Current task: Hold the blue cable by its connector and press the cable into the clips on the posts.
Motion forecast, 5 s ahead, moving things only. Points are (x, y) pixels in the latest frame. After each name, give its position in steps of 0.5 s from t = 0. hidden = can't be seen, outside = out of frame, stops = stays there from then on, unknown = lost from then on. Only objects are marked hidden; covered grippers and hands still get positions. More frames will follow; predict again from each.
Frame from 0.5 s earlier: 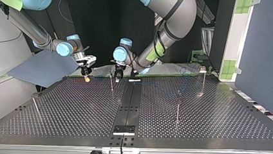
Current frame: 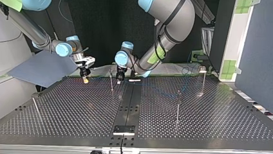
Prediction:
robot's left gripper: (119, 83) (120, 84) (124, 82) (118, 76) (117, 68) (114, 68) (114, 68) (114, 67) (113, 68) (114, 69) (118, 68)

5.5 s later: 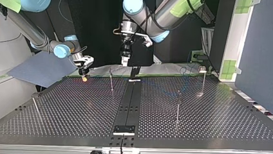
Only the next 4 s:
blue cable: (148, 81) (146, 83) (144, 83) (143, 82) (142, 81) stops
robot's left gripper: (124, 64) (131, 53) (137, 42) (144, 33) (149, 30) stops
robot's right gripper: (87, 77) (84, 76) (78, 76) (73, 81) (71, 83) stops

